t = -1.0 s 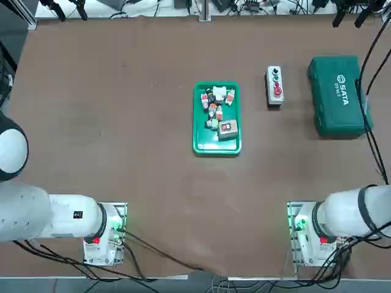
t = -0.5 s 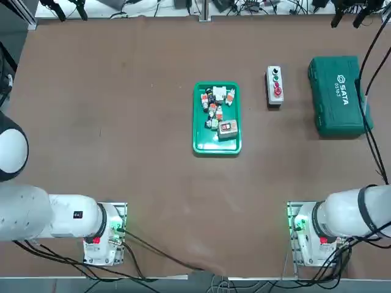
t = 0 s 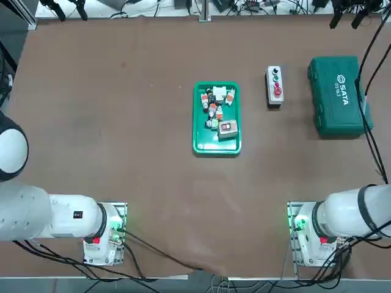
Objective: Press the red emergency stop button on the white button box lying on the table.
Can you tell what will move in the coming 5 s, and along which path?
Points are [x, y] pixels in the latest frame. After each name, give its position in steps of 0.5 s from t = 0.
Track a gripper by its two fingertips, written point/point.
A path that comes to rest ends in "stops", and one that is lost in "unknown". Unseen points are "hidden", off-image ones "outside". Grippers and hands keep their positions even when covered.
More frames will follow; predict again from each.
right gripper: [332, 28]/[354, 28] [331, 29]/[353, 29] [331, 34]/[345, 34] [333, 35]/[340, 36] [334, 36]/[338, 36] [315, 42]/[320, 43] [294, 57]/[298, 58] [280, 73]/[284, 74] [276, 86]/[280, 87] [276, 89]/[280, 90] [276, 91]/[280, 92]

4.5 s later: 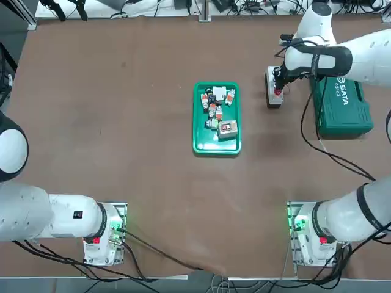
right gripper: [276, 89]/[280, 90] [276, 91]/[280, 92] [276, 93]/[279, 94] [276, 93]/[279, 94] [276, 93]/[279, 94] [276, 93]/[279, 93] [276, 93]/[279, 93] [280, 85]/[283, 86] [290, 60]/[299, 61] [309, 34]/[329, 36] [329, 19]/[352, 19]

